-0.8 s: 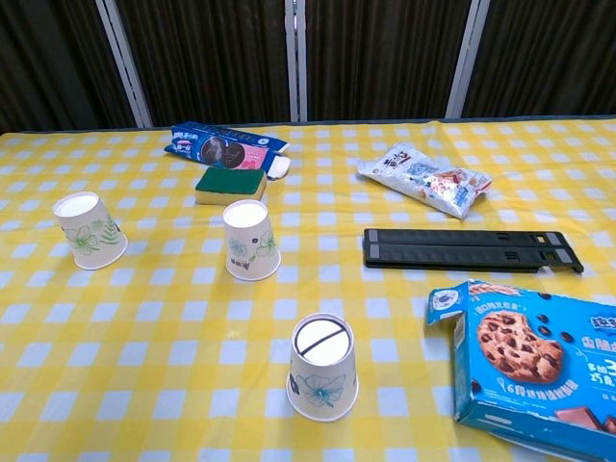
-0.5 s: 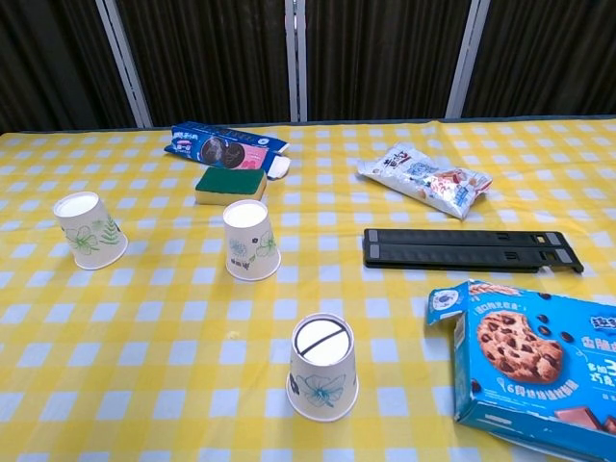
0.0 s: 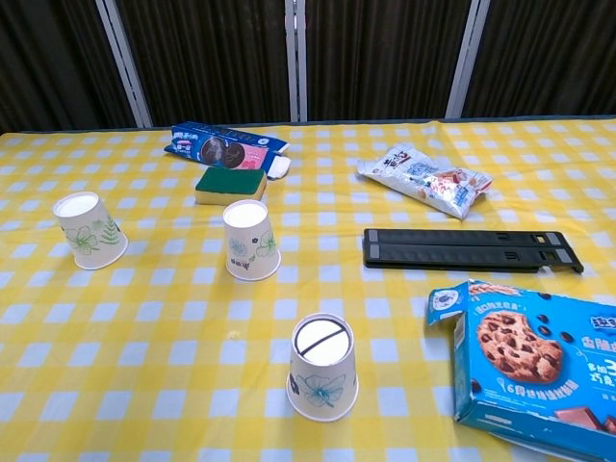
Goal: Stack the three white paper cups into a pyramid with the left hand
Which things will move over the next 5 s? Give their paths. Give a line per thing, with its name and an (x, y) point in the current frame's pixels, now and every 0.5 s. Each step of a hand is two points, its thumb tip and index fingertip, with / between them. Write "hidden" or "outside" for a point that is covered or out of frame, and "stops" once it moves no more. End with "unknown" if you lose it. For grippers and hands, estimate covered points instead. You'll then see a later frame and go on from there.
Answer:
white paper cup with green flower and fern print: (90, 231) (90, 231) (90, 231) (87, 229) (89, 226) (149, 226) (194, 231) (207, 236) (207, 236) (207, 236) hidden
left robot hand: outside (8, 212)/(51, 142) (59, 219)/(99, 169) (66, 224)/(96, 185) (76, 227)/(99, 197) (136, 228)/(160, 198) (181, 231)/(213, 191) (196, 235)/(243, 163) (209, 259)/(280, 160) (240, 314)/(338, 218) (267, 358)/(375, 274)

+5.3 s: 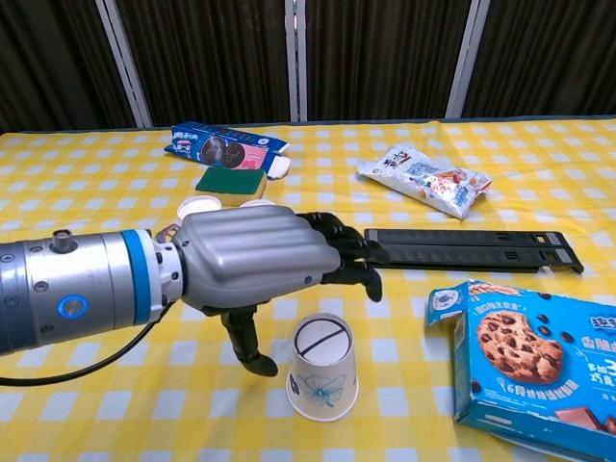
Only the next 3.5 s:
white paper cup with blue flower and black stripe: (322, 368) (305, 353) (270, 264) (229, 175) (218, 172) (227, 180) stops
left robot hand: (274, 372)/(376, 298) (274, 354)/(329, 314) (241, 265)/(286, 223) (204, 176)/(241, 133) (195, 171)/(229, 132) (203, 180)/(239, 139) (201, 181)/(256, 102) (110, 161)/(152, 35)

